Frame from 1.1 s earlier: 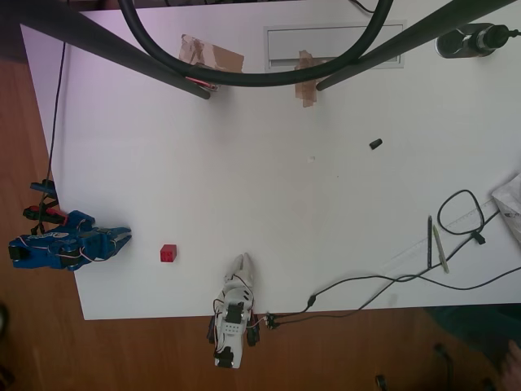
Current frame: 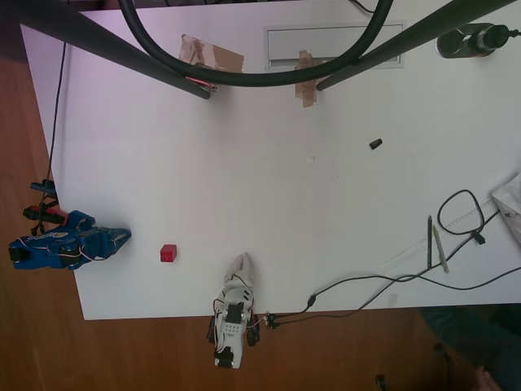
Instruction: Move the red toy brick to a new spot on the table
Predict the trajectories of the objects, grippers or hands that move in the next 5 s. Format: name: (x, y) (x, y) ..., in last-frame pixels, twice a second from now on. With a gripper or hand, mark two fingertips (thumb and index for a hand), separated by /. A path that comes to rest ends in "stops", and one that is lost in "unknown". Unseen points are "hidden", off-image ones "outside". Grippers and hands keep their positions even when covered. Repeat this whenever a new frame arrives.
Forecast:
red toy brick: (168, 253) (168, 253) (168, 253) (168, 253) (168, 253) (168, 253) (168, 253) (168, 255) (169, 258) (177, 240) (191, 221)
human hand: (486, 371)/(478, 369) outside (488, 358)/(481, 382) (491, 367)/(486, 384) outside outside outside outside (509, 346)/(502, 344) (510, 334)/(507, 340) outside
gripper: (132, 232)/(132, 232) (132, 232)/(132, 232) (132, 232)/(132, 232) (132, 232)/(132, 232) (133, 234)/(133, 234) (147, 245)/(148, 240) (172, 264)/(175, 248) (171, 269)/(175, 251) (172, 265)/(174, 257) (185, 246)/(187, 239) (196, 224)/(198, 217)

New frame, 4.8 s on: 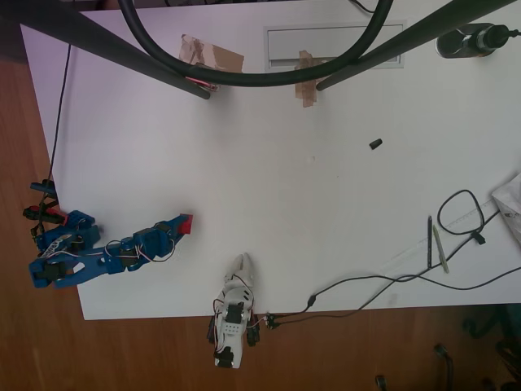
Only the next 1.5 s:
red toy brick: (185, 224) (199, 217) (202, 218) (204, 220)
gripper: (190, 228)/(192, 220) (205, 220)/(208, 214) (213, 227)/(216, 221) (204, 222)/(213, 211)

